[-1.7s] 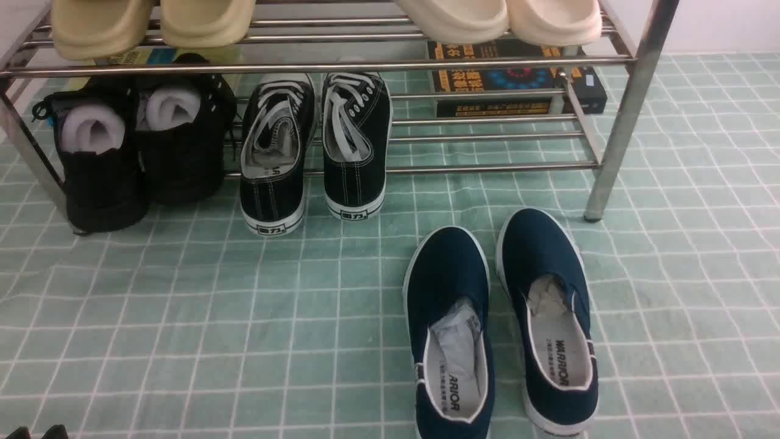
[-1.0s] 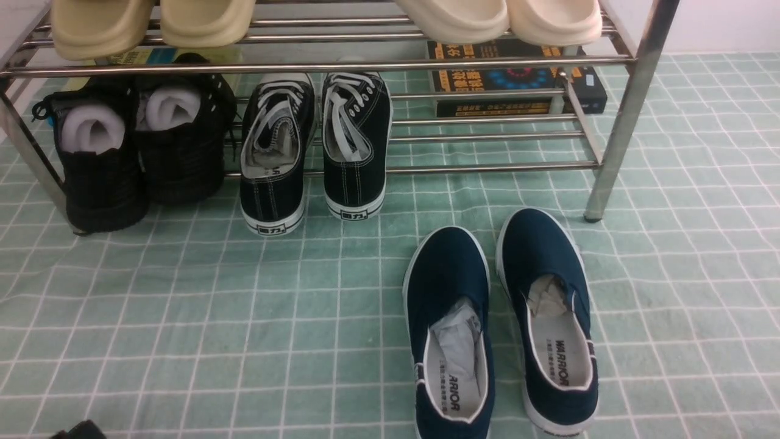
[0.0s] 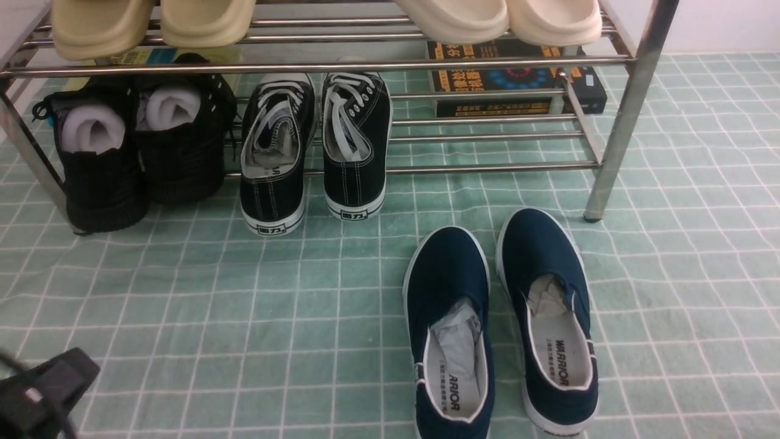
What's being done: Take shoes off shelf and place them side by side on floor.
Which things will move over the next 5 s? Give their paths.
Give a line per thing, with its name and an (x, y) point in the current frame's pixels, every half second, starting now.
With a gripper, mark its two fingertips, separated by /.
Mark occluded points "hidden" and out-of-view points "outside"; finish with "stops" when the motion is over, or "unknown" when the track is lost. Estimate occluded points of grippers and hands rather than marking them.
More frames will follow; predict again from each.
black canvas sneaker with white laces: (275, 155) (275, 155) (275, 155) (271, 151) (261, 143) (204, 241) (225, 305) (233, 317) stops
robot's left gripper: (78, 366)/(78, 366) (114, 235)/(117, 233) (204, 159)/(240, 147) (237, 172)/(261, 165) (220, 143)/(220, 143) (143, 249)/(144, 249) (179, 326)/(180, 325) (193, 336)/(197, 335) (171, 338)/(211, 324) (136, 291)/(152, 287) (22, 351)/(23, 351)

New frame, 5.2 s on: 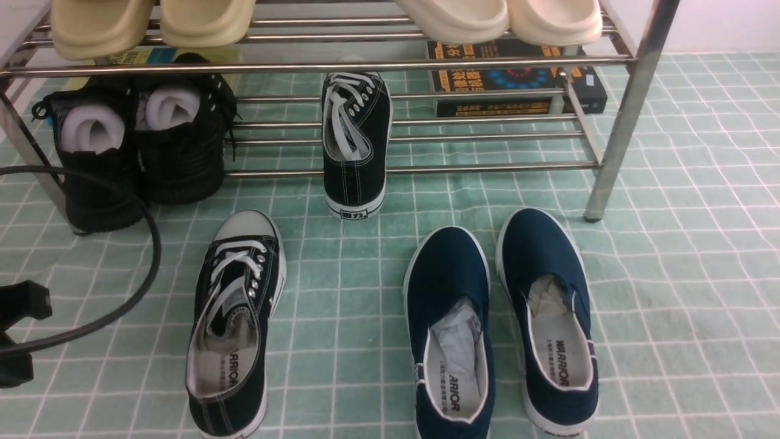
black canvas sneaker with white laces: (356, 144) (356, 144) (356, 144) (356, 146) (355, 150) (357, 206) (360, 262) (352, 300) (349, 320) stops
robot's left gripper: (18, 370)/(19, 369) (22, 369)/(25, 367) (25, 365)/(30, 362) (28, 353)/(34, 350) (25, 349)/(34, 345) (24, 355)/(33, 351) (36, 359)/(47, 354) (38, 359)/(51, 352) (38, 366)/(53, 358) (38, 368)/(53, 361) (47, 365)/(47, 365)
robot's right gripper: outside (583, 269)/(585, 268) (374, 186)/(405, 172) (308, 143)/(351, 130) (328, 171)/(331, 170) (356, 171)/(359, 170) (322, 298)/(324, 297) (304, 321)/(309, 319) (295, 281)/(332, 270) (481, 145)/(481, 145) outside

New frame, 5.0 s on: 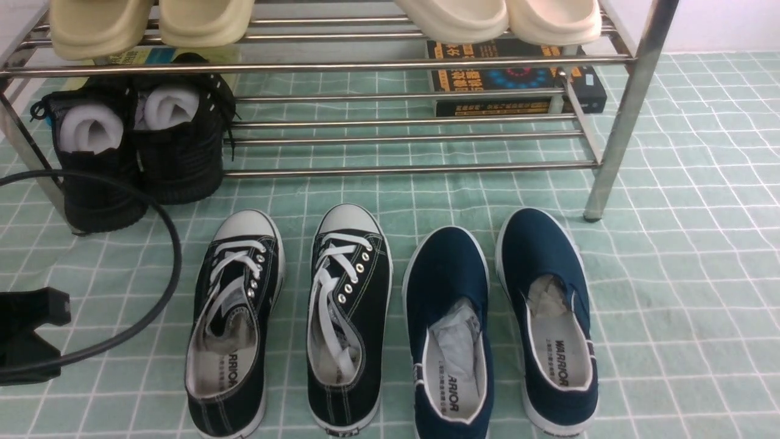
robot's left gripper: (47, 365)/(47, 365) (49, 374)/(49, 374) (23, 396)/(23, 396) (17, 405)/(19, 404) (17, 406)/(19, 405) (64, 403)/(66, 403) (117, 387)/(118, 388) (13, 271)/(15, 271) (22, 296)/(25, 296) (31, 415)/(36, 415) outside

